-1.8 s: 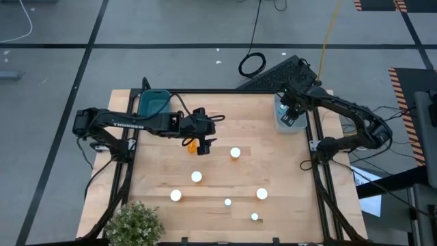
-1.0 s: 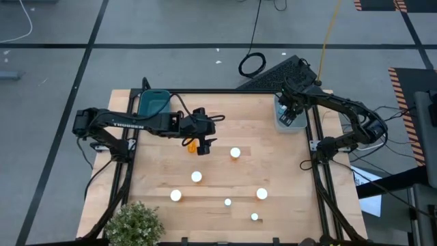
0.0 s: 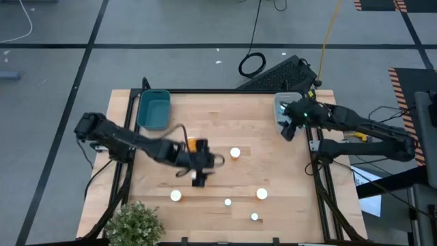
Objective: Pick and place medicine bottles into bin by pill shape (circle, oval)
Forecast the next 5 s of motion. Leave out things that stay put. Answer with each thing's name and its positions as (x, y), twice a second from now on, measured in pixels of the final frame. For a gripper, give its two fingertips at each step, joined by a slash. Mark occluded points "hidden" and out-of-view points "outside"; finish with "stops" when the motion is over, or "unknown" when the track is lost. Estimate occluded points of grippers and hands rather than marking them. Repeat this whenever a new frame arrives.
small white-capped bottle: (228, 202) (228, 202) (228, 202) (228, 203) (229, 201) (229, 194) (228, 177) hidden hidden hidden hidden
robot's left gripper: (217, 159)/(215, 173) (222, 189)/(219, 203) (226, 194)/(223, 207) (228, 199)/(226, 208) (231, 200)/(229, 207) (231, 198)/(230, 203) (227, 176)/(227, 181) (225, 168)/(225, 173) (226, 165)/(226, 170) stops
robot's right gripper: (278, 123)/(282, 115) (265, 138)/(268, 129) (262, 139)/(263, 129) (261, 139)/(263, 129) (261, 139)/(263, 129) (256, 143)/(258, 133) (237, 162)/(237, 152) (227, 168)/(226, 158) (224, 171)/(224, 158) (225, 169)/(225, 160) (225, 166)/(225, 160)

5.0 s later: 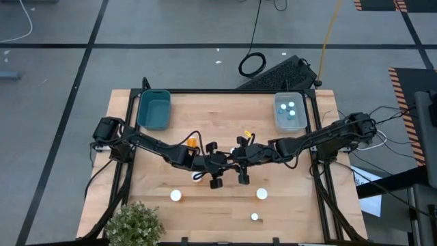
small white-capped bottle: hidden (241, 153) (271, 116) (280, 111) (283, 114) (284, 115) stops
robot's left gripper: (228, 163)/(229, 168) (227, 153)/(229, 167) (226, 150)/(228, 162) (225, 151)/(228, 162) (225, 151)/(228, 162) (226, 151)/(228, 162) (226, 150)/(228, 162) (226, 150)/(229, 161) (225, 150)/(228, 161) (225, 154)/(227, 165) (225, 158)/(226, 169)
robot's right gripper: (225, 166)/(225, 160) (238, 155)/(238, 149) (268, 117)/(270, 112) (277, 112)/(281, 108) (281, 114)/(285, 111) (280, 115)/(284, 113) (281, 115)/(286, 112) (280, 113)/(287, 109) (278, 121)/(283, 117) (271, 150)/(273, 143) (261, 184)/(261, 174)

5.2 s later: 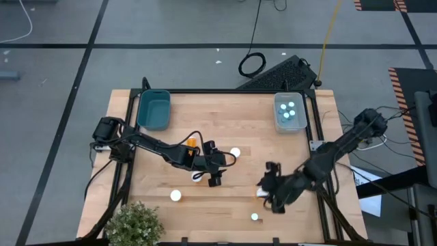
small white-capped bottle: (255, 217) (255, 217) hidden hidden hidden hidden hidden hidden hidden hidden (282, 111)
robot's right gripper: (258, 197)/(257, 186) (257, 218)/(256, 207) (257, 222)/(254, 211) (256, 221)/(253, 209) (256, 221)/(254, 211) (254, 219)/(252, 213) (250, 204)/(249, 198) (270, 141)/(272, 135) (291, 117)/(295, 114) (293, 118)/(297, 116) (291, 121)/(295, 118)

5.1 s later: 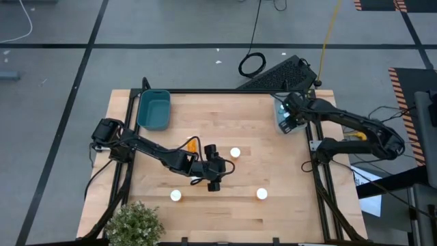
orange pill bottle with white cap: (191, 144) (191, 144) (191, 144) (191, 144) (191, 144) (191, 144) (191, 144) (191, 144) (191, 144) (191, 142) (206, 121)
robot's left gripper: (226, 161)/(227, 173) (226, 161)/(227, 173) (226, 161)/(227, 173) (226, 160)/(227, 172) (224, 158)/(226, 170) (203, 138)/(208, 148) (186, 130)/(194, 135) (184, 135)/(196, 141) (186, 139)/(197, 144) (189, 138)/(196, 142) (202, 120)/(209, 125)
robot's right gripper: (290, 122)/(294, 119) (290, 124)/(294, 121) (290, 124)/(294, 121) (289, 124)/(295, 119) (286, 124)/(291, 120) (275, 126)/(279, 119) (274, 128)/(277, 120) (274, 128)/(276, 120) (274, 128)/(276, 120) (274, 128)/(276, 120) (259, 127)/(261, 119)

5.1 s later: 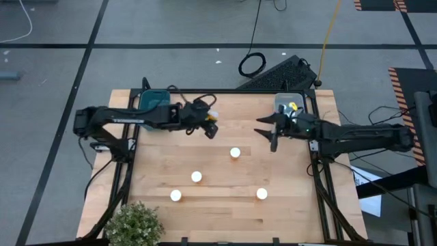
orange pill bottle with white cap: (210, 116) (237, 124) (240, 126) (243, 128) (244, 128) (244, 131) (242, 133) stops
robot's left gripper: (210, 115)/(216, 121) (239, 120)/(243, 129) (246, 121)/(250, 131) (247, 124)/(250, 134) (247, 124)/(250, 134) (243, 123)/(247, 137) (222, 119)/(228, 137) (227, 113)/(231, 133) (243, 123)/(243, 141) (242, 124)/(242, 142) (242, 124)/(242, 136)
robot's right gripper: (255, 128)/(257, 120) (240, 140)/(240, 128) (241, 141)/(240, 128) (241, 137)/(240, 127) (241, 136)/(241, 128) stops

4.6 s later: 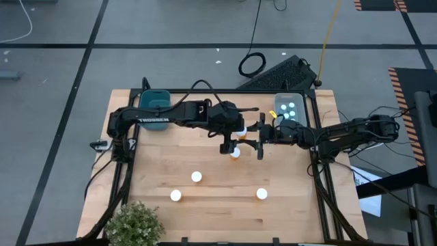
orange pill bottle with white cap: (241, 131) (240, 131) (235, 131) (220, 121) (186, 103) (160, 96) (157, 96) hidden hidden hidden hidden
robot's left gripper: (242, 124)/(242, 142) (241, 124)/(242, 135) (239, 125)/(240, 136) (220, 116)/(222, 127) (183, 90)/(190, 99) (154, 92)/(163, 96) (156, 91)/(165, 94) (171, 87)/(181, 87) (166, 93)/(176, 92) (159, 96)/(168, 94) (160, 96)/(169, 94)
robot's right gripper: (239, 138)/(240, 130) (239, 138)/(240, 130) (239, 139)/(240, 129) (246, 140)/(248, 126) (251, 140)/(252, 125) (251, 136)/(254, 121) (251, 136)/(254, 121) (251, 135)/(254, 120) (252, 122)/(256, 107) stops

